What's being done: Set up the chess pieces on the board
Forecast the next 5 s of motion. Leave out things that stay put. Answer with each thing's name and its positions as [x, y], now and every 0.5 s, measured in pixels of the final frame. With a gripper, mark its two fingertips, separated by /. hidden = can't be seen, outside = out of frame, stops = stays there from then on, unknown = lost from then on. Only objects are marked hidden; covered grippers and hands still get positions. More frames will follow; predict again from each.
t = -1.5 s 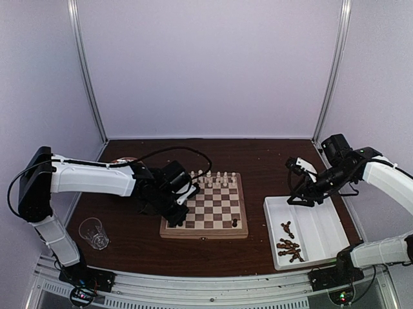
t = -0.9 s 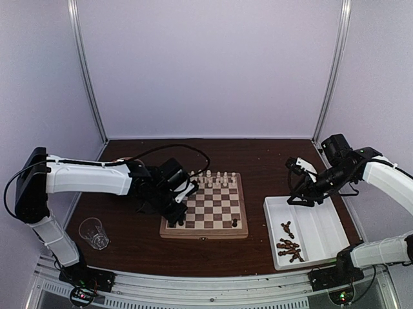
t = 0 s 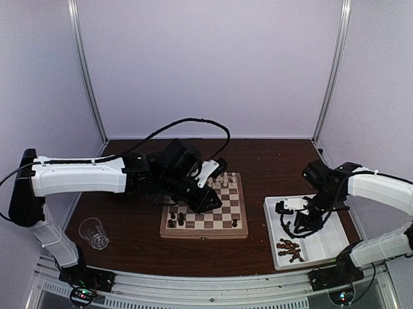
tall dark chess piece: [286, 229] [286, 224] [285, 219] [285, 210] [283, 210] [281, 209] [281, 208] [277, 208] [273, 207] [258, 212] [266, 203]
dark pawn: [288, 225] [285, 222] [283, 220] [281, 213] [279, 212] [278, 210] [278, 210] [274, 209] [271, 207] [257, 212] [265, 203]
dark pawn: [290, 234] [290, 228] [290, 222] [289, 213] [288, 212] [288, 211] [288, 211] [290, 211] [292, 211] [288, 221] [282, 224]
robot's left gripper: [217, 202]/[221, 205] [218, 203]/[222, 206] [219, 203]/[223, 206] [249, 206]/[255, 207] [273, 203]/[278, 204] [279, 206]/[284, 206] [281, 207]/[283, 207] [277, 205]/[278, 205] [274, 204]/[276, 204] [255, 213]/[256, 213] [263, 201]/[263, 202]
robot's right gripper: [295, 232]/[295, 226] [291, 237]/[292, 230] [290, 234]/[290, 230] [291, 217]/[291, 214] [289, 217]/[290, 214] [290, 216]/[290, 213] [289, 217]/[290, 214] [294, 212]/[295, 209] [294, 215]/[295, 213] [289, 227]/[290, 222] [284, 202]/[282, 194]

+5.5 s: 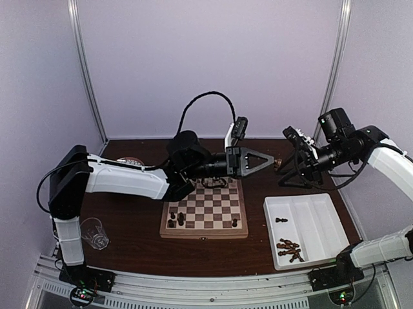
tall dark chess piece: [277, 164] [277, 156] [275, 153] [274, 153] [277, 167] [287, 178] [289, 180] stops
dark pawn: [276, 162] [274, 155] [272, 152] [272, 152] [261, 156] hidden hidden [189, 211] [189, 214] stops
robot's left gripper: [273, 160]/[273, 160] [272, 154]/[271, 153] [270, 150]/[270, 149] [269, 151]/[269, 150] [262, 155]/[262, 154] [228, 164]/[230, 164] [189, 204]/[191, 206] [188, 207]/[190, 209] [189, 214]/[190, 215] stops
robot's right gripper: [279, 183]/[276, 173] [272, 175]/[270, 167] [270, 170]/[269, 164] [270, 164]/[269, 159] [272, 168]/[272, 166] [286, 186]/[286, 184] stops

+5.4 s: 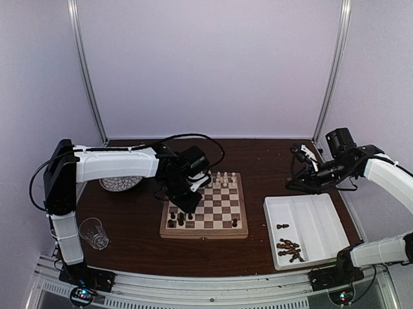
tall dark chess piece: [289, 180] hidden hidden hidden hidden hidden hidden hidden hidden hidden [281, 219]
robot's left gripper: [188, 207]/[194, 211] [227, 172]/[235, 174] [262, 191]/[270, 188] [275, 194]/[281, 190] [280, 193]/[284, 190] [280, 193]/[282, 193] [279, 195]/[283, 192] [286, 194]/[288, 192] [287, 190]/[287, 190] [271, 207]/[275, 206] [251, 183]/[256, 182]
robot's right gripper: [286, 187]/[287, 185] [287, 192]/[287, 189] [283, 201]/[283, 198] [280, 200]/[280, 196] [281, 199]/[281, 196] [283, 199]/[283, 196] [283, 199]/[283, 196] [287, 200]/[287, 197] [290, 197]/[290, 194] [286, 200]/[287, 197] [281, 223]/[282, 220]

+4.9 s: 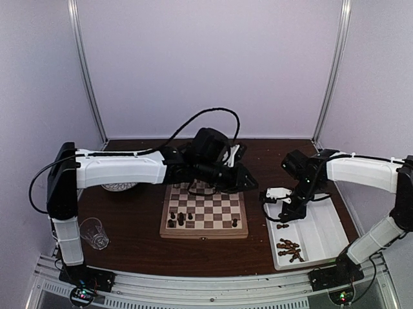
tall dark chess piece: [281, 216] [280, 221] [280, 223] [280, 222] [281, 222] [284, 217] [280, 203] [279, 202] [282, 199] [284, 187] [285, 178]
dark pawn: [283, 226] [282, 226] [282, 226] [281, 225] [282, 226] [284, 231] [290, 240] stops
robot's left gripper: [252, 188]/[257, 187] [242, 188]/[247, 188] [241, 188]/[247, 188] [239, 187]/[245, 187] [238, 188]/[244, 188] [238, 195]/[245, 197] [264, 197]/[272, 197] [274, 202]/[279, 201] [278, 200]/[280, 199] [278, 188]/[279, 187] [277, 175]/[278, 174]
robot's right gripper: [282, 221]/[283, 218] [282, 221]/[284, 214] [286, 224]/[286, 219] [285, 228]/[285, 222] [285, 228]/[285, 222] [291, 219]/[291, 217] [287, 209]/[287, 207] [284, 209]/[284, 206] [285, 207]/[285, 201] [291, 178]/[291, 173] [290, 182]/[288, 178]

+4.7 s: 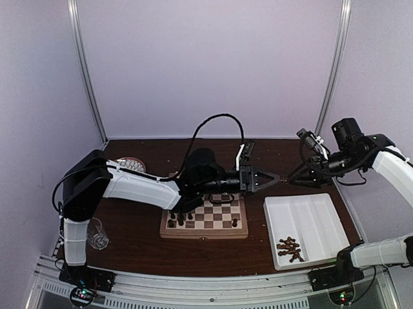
tall dark chess piece: [285, 181] [285, 176] [284, 175] [283, 174] [278, 175] [255, 192] [217, 204] hidden hidden [210, 223] [210, 223]
robot's left gripper: [277, 179]/[278, 178] [277, 174]/[278, 173] [278, 177]/[278, 175] [278, 174]/[279, 172] [271, 180]/[274, 176] [192, 170]/[200, 168] [120, 177]/[134, 177] [108, 181]/[121, 181] stops
robot's right gripper: [290, 182]/[289, 177] [289, 179]/[287, 176] [288, 175]/[286, 173] [286, 176]/[285, 175] [284, 175]/[284, 174] [260, 190]/[260, 188] [222, 203]/[221, 200] [211, 217]/[211, 214] [210, 219]/[209, 216] [213, 220]/[212, 218] [213, 222]/[212, 220]

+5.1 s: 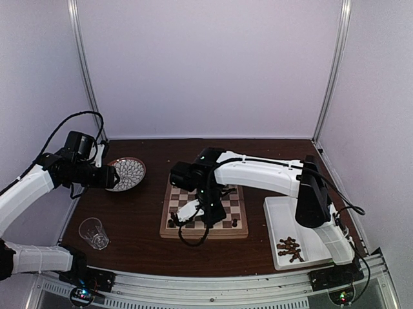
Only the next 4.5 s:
robot's left gripper: [106, 179]/[119, 180] [106, 179]/[120, 180] [107, 180]/[120, 180] [108, 180]/[121, 180] [108, 180]/[121, 180] [109, 180]/[122, 180] [111, 181]/[124, 181] [146, 184]/[155, 189] [187, 185]/[197, 192] [186, 184]/[197, 190]
robot's right gripper: [213, 222]/[212, 220] [212, 222]/[212, 219] [213, 222]/[211, 217] [210, 220]/[210, 217] [210, 221]/[209, 218] [211, 222]/[209, 216] [217, 211]/[215, 203] [279, 208]/[279, 202] [290, 235]/[290, 230] [288, 243]/[288, 236]

